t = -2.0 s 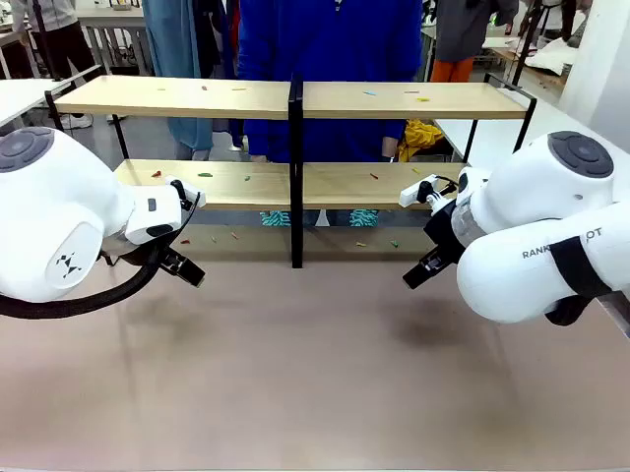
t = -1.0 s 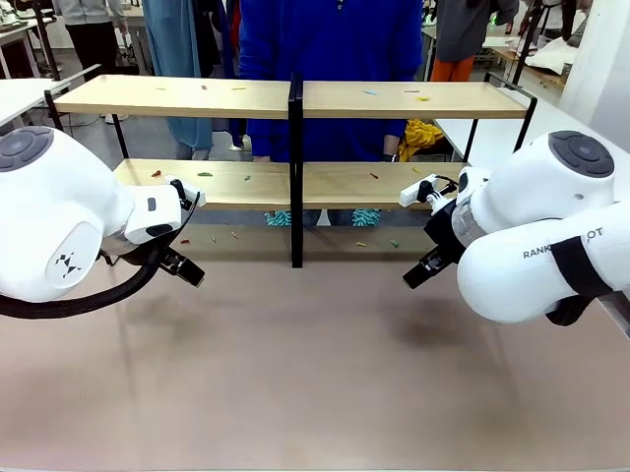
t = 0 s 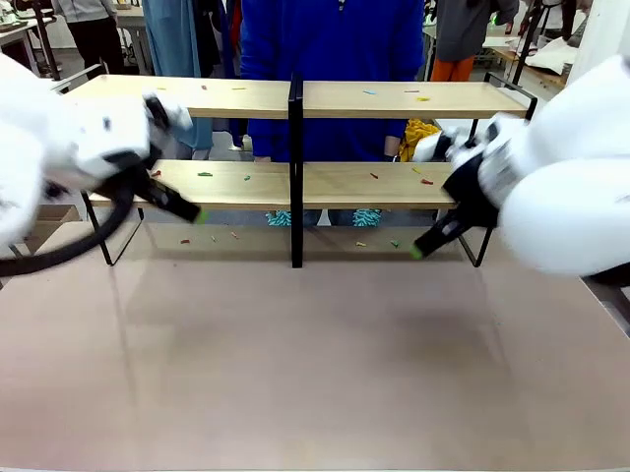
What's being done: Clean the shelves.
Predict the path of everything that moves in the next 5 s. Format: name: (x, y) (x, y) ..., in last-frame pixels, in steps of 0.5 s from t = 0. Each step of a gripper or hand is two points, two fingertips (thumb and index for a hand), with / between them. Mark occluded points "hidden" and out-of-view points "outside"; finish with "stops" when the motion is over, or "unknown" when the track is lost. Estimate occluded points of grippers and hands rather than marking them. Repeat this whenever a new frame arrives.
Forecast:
turquoise microfiber duster: (279, 208) (281, 207) (285, 191) (301, 113) (325, 2) hidden hidden hidden hidden (262, 0) (258, 1)
hand on the left: (277, 197)/(272, 211) (279, 197)/(275, 212) (284, 170)/(280, 188) (298, 95)/(298, 110) (317, 0)/(325, 9) outside outside (279, 0)/(289, 0) (281, 0)/(293, 0) (276, 0)/(290, 3) (274, 3)/(289, 5)
robot's left gripper: (202, 225)/(167, 201) (68, 100)/(21, 57) (11, 99)/outside (97, 56)/(26, 18) (132, 31)/(54, 9) (131, 25)/(52, 4) (137, 48)/(61, 24) (137, 82)/(64, 53) (110, 51)/(32, 21) (112, 45)/(35, 16) (112, 44)/(34, 14)
robot's right gripper: (450, 232)/(416, 255) (564, 115)/(512, 152) (570, 110)/(515, 146) (553, 84)/(480, 105) (538, 77)/(461, 84) (527, 64)/(451, 69) (527, 65)/(451, 68) (527, 65)/(451, 69) (526, 71)/(451, 75) stops

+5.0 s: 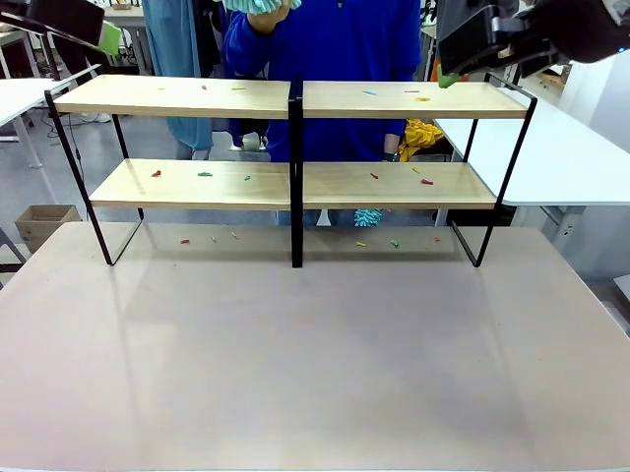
turquoise microfiber duster: (258, 1) (251, 2) (250, 4) (249, 6) (247, 9) (246, 11) (247, 10) (246, 10) (248, 14) (251, 16) (253, 15)
robot's left gripper: (112, 44)/(34, 14) (112, 44)/(34, 14) (112, 44)/(34, 14) (112, 44)/(34, 14) (121, 60)/(51, 39) outside/(103, 32) outside/(132, 33) outside/(196, 37) outside/(227, 46) (238, 9)/(235, 21) (239, 8)/(234, 26)
robot's right gripper: (523, 70)/(448, 74) (502, 69)/(427, 77) (497, 80)/(424, 95) stops

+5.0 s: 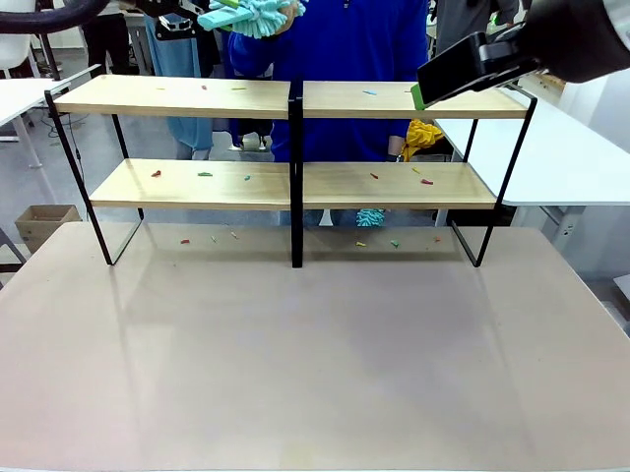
turquoise microfiber duster: (253, 15) (255, 13) hidden hidden hidden hidden hidden hidden (25, 25) hidden hidden
turquoise microfiber duster: (371, 210) (388, 212) (389, 216) (387, 220) (368, 216) (340, 202) (266, 41) (254, 24) (225, 41) (173, 46) (120, 51)
pale yellow paper scrap: (161, 89) (161, 89) (161, 89) (161, 89) (161, 89) (161, 89) (161, 89) (161, 89) (161, 89) (145, 158) (129, 227)
hand on the left: (282, 12)/(295, 7) (285, 77)/(285, 90) (282, 134)/(277, 147) (278, 188)/(270, 198) (285, 215)/(279, 225) (294, 155)/(286, 167) (241, 22)/(235, 38) (243, 4)/(234, 19) (222, 7)/(205, 20) (166, 7)/(146, 18) (109, 8)/(88, 17)
hand on the right: (380, 194)/(386, 207) (396, 196)/(402, 210) (392, 205)/(398, 217) (382, 214)/(389, 224) (377, 216)/(383, 225) (355, 201)/(358, 213) (403, 193)/(408, 206) (356, 180)/(354, 194) (379, 191)/(384, 205) (374, 191)/(379, 205) (369, 191)/(373, 205)
robot's left gripper: (239, 8)/(234, 26) (236, 17)/(234, 25) outside outside outside outside outside outside outside outside outside

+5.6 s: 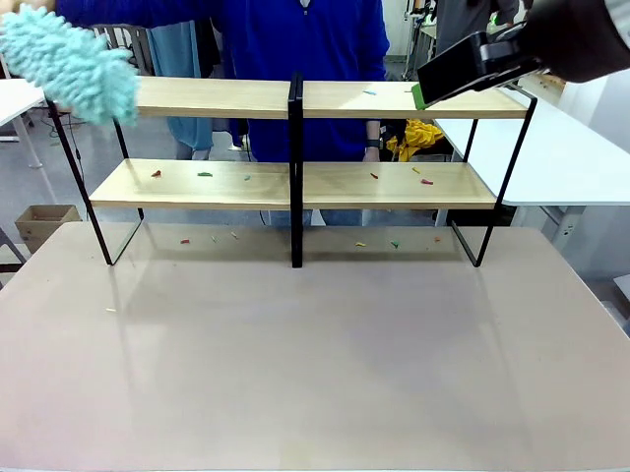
turquoise microfiber duster: hidden hidden hidden (34, 67) (60, 125) (92, 197) (172, 206) (293, 205) (291, 201) (326, 199) (377, 214)
turquoise microfiber duster: (57, 57) (166, 44) (258, 177) (277, 202) hidden hidden hidden hidden (262, 126) hidden (239, 154)
hand on the left: (41, 9)/(18, 16) (116, 31)/(105, 43) (227, 154)/(216, 167) (274, 188)/(266, 202) (280, 202)/(273, 214) (276, 212)/(268, 222) (277, 193)/(270, 207) (289, 157)/(282, 172) (257, 71)/(249, 85) outside outside
hand on the right: (363, 192)/(367, 206) (360, 191)/(364, 205) (365, 191)/(369, 206) (395, 202)/(395, 217) (396, 209)/(398, 222) (389, 215)/(396, 225) (392, 202)/(389, 216) (396, 189)/(397, 204) (393, 186)/(392, 201) (377, 184)/(375, 198) (379, 185)/(378, 198)
robot's left gripper: outside outside outside outside outside outside (116, 208)/(111, 209) (252, 217)/(245, 218) (246, 213)/(239, 214) (304, 216)/(297, 218) (352, 241)/(345, 242)

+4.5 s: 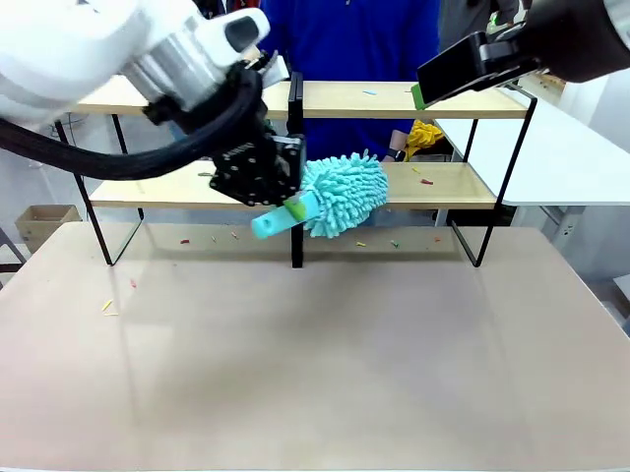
turquoise microfiber duster: (326, 199) (377, 214) (414, 265) (408, 260) (344, 178) (329, 170) (333, 175) (346, 167) (364, 177) (408, 193) (444, 205)
turquoise microfiber duster: hidden (239, 154) (206, 147) (164, 152) (116, 177) (162, 161) (234, 157) (266, 208) hidden hidden hidden
red paper scrap: hidden (156, 174) hidden (156, 174) hidden hidden (101, 265) stops
green paper scrap: (205, 174) hidden hidden hidden hidden (90, 255) stops
magenta paper scrap: (426, 182) (426, 182) (426, 182) (426, 182) (426, 182) (426, 182) (426, 182) (426, 182) (426, 182) (434, 183) (483, 202)
hand on the left: outside outside outside outside (151, 130)/(134, 135) outside outside (261, 200)/(253, 212) (263, 218)/(254, 226) outside outside
hand on the right: (377, 184)/(375, 198) (379, 185)/(378, 198) (375, 186)/(375, 200) (375, 186)/(375, 200) (378, 186)/(379, 200) (377, 189)/(379, 203) (369, 198)/(371, 211) (369, 213)/(375, 220) (376, 218)/(383, 226) outside outside
robot's left gripper: (304, 216)/(297, 218) (352, 241)/(345, 242) (359, 278)/(353, 279) (353, 267)/(348, 268) (316, 202)/(310, 205) (316, 194)/(310, 198) (330, 204)/(323, 206) (348, 201)/(342, 203) (365, 212)/(359, 213) (406, 228)/(400, 230) (423, 231)/(416, 233)

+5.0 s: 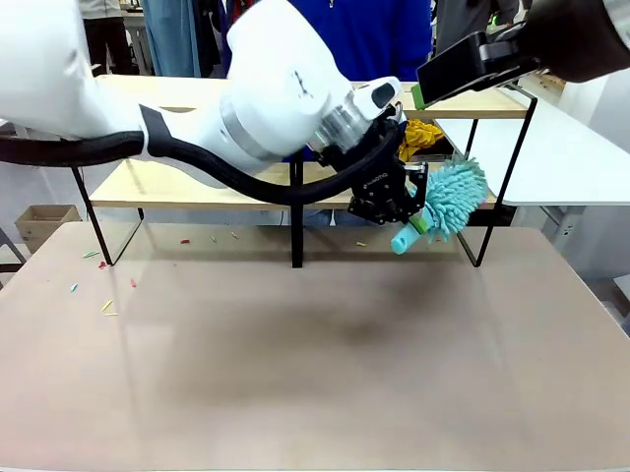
turquoise microfiber duster: (444, 205) (412, 218) (403, 218) (358, 211) (298, 203) (255, 194) (246, 176) (202, 108) hidden hidden hidden
turquoise microfiber duster: hidden (262, 202) (220, 205) (178, 210) (172, 207) (189, 197) hidden (271, 208) (262, 217) hidden (252, 220)
magenta paper scrap: (483, 202) (479, 278) stops
hand on the left: outside (267, 150)/(256, 160) (248, 148)/(233, 157) (221, 160)/(207, 169) (218, 165)/(201, 171) (238, 161)/(219, 166) (261, 172)/(250, 182) (271, 194)/(263, 206) (263, 206)/(256, 218) (255, 217)/(247, 225) (250, 207)/(244, 219)
hand on the right: outside (382, 181)/(381, 196) (374, 180)/(372, 195) (374, 180)/(372, 195) (374, 180)/(373, 195) (375, 180)/(373, 195) (374, 185)/(374, 199) (374, 198)/(376, 211) (371, 208)/(374, 219) (371, 217)/(378, 225) (373, 202)/(376, 214)
robot's left gripper: (423, 231)/(416, 233) (374, 221)/(367, 224) (371, 224)/(365, 227) (331, 216)/(324, 219) (208, 207)/(205, 209) (189, 213)/(186, 214) (189, 194)/(187, 197) (48, 77)/(51, 84) outside outside outside

